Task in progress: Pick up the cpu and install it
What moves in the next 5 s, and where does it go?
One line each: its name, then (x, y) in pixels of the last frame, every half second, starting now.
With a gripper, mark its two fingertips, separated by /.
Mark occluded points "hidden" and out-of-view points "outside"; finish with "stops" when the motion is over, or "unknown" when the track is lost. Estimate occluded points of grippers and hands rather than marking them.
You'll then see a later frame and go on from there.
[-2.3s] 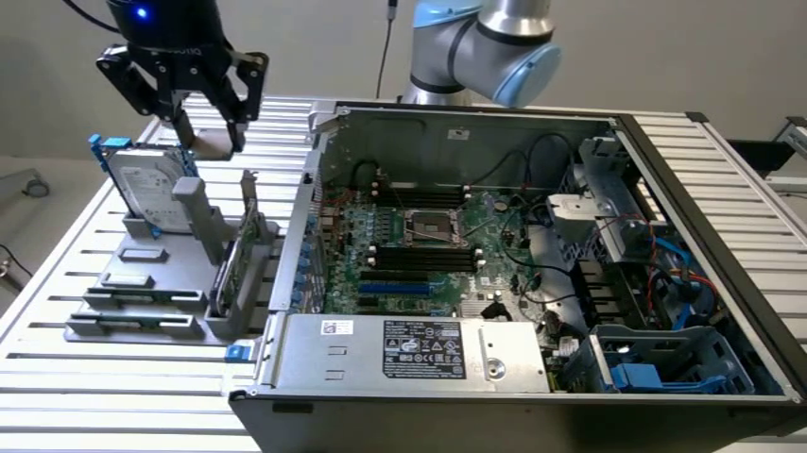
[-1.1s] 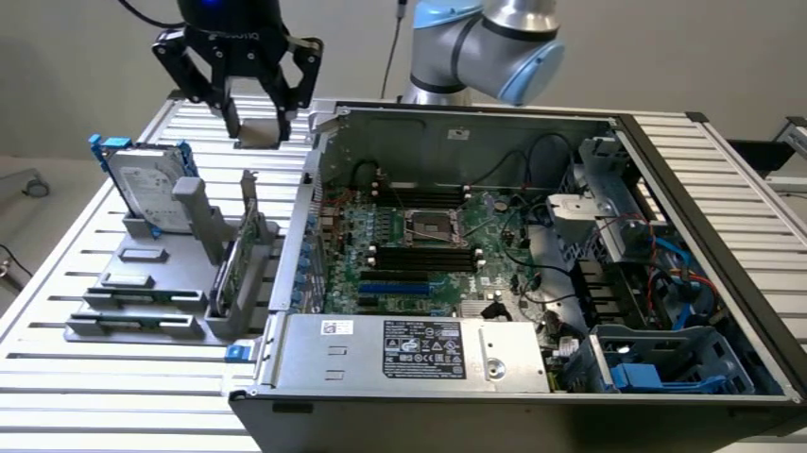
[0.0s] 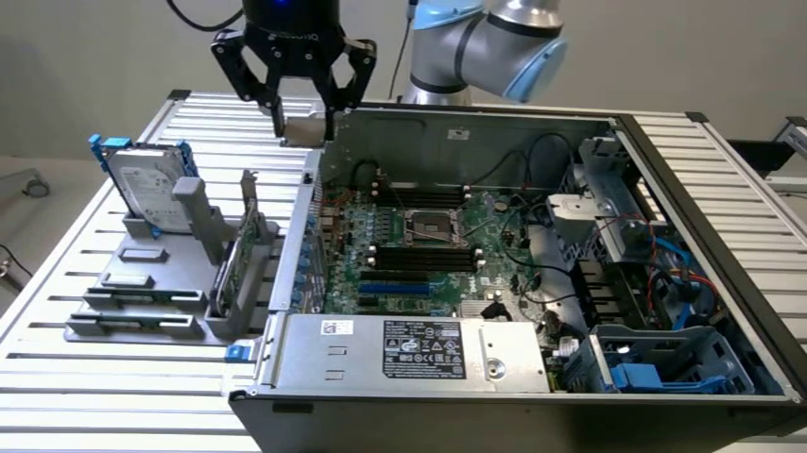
silver cpu chip: (305, 132) (328, 133) (350, 135) (372, 137) (392, 138) (410, 141) (427, 144) (437, 148) (439, 152) stops
gripper: (330, 133)/(287, 131) (352, 136)/(311, 134) (374, 138)/(334, 136) (394, 140)/(355, 138) (413, 141)/(375, 140) (430, 143)/(394, 141) (447, 145)/(412, 143) (455, 148)/(421, 146) (455, 154)/(421, 152) stops

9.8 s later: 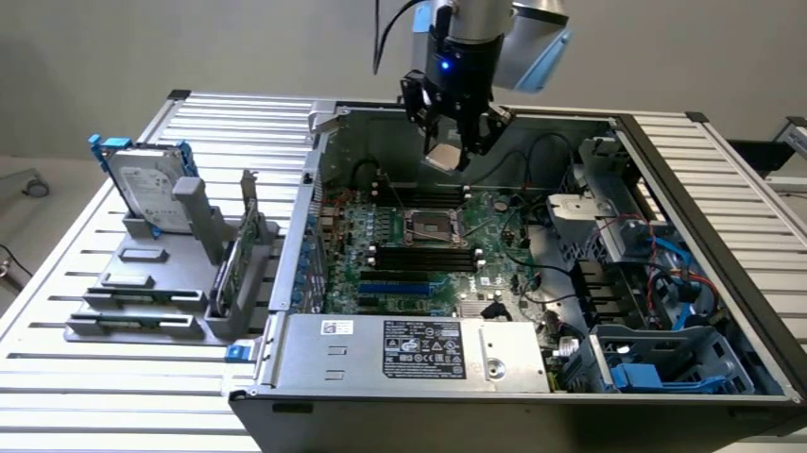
gripper: (461, 164)/(432, 151) (462, 165)/(434, 150) (462, 166)/(436, 150) (463, 167)/(439, 150) (463, 168)/(441, 149) (462, 169)/(441, 150) (460, 170)/(441, 150) (459, 171)/(442, 151) (457, 175)/(442, 154) (456, 179)/(443, 157) (454, 182)/(444, 160)

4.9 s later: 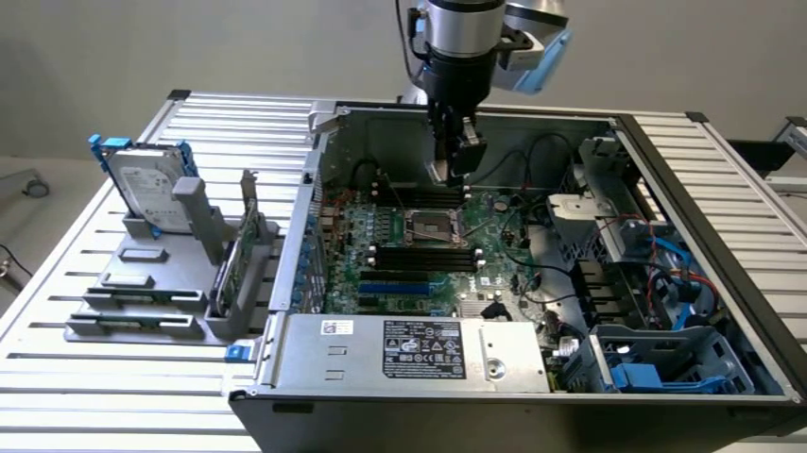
silver cpu chip: (443, 170) (443, 173) (442, 177) (441, 180) (440, 184) (438, 188) (437, 193) (435, 197) (434, 202) (432, 207) (432, 209)
gripper: (454, 181)/(443, 159) (453, 185)/(444, 162) (451, 188)/(445, 166) (449, 192)/(446, 169) (446, 196)/(444, 174) (442, 200)/(441, 178) (442, 202)/(441, 180) (441, 206)/(440, 184) (439, 211)/(438, 189) (437, 215)/(437, 193) (439, 218)/(437, 195)

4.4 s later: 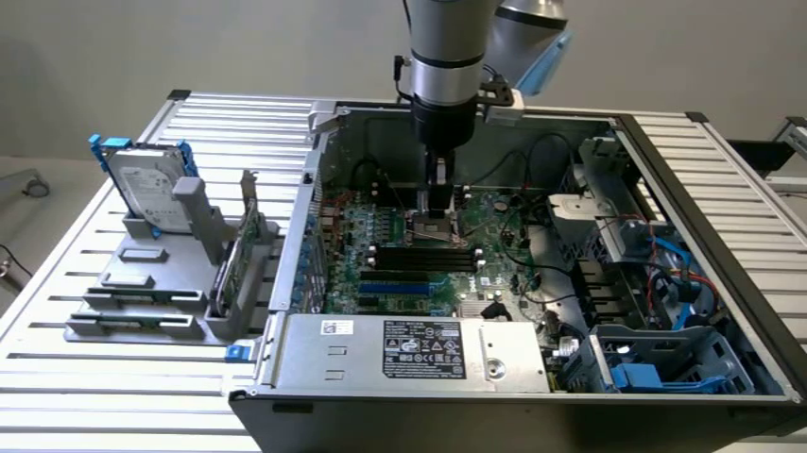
silver cpu chip: (432, 206) (432, 209) (431, 211) (431, 214) (430, 216) (430, 218) stops
gripper: (437, 214)/(437, 192) (438, 217)/(437, 195) (437, 219)/(435, 196) (437, 221)/(435, 198) (437, 223)/(434, 201) (437, 226)/(434, 203) stops

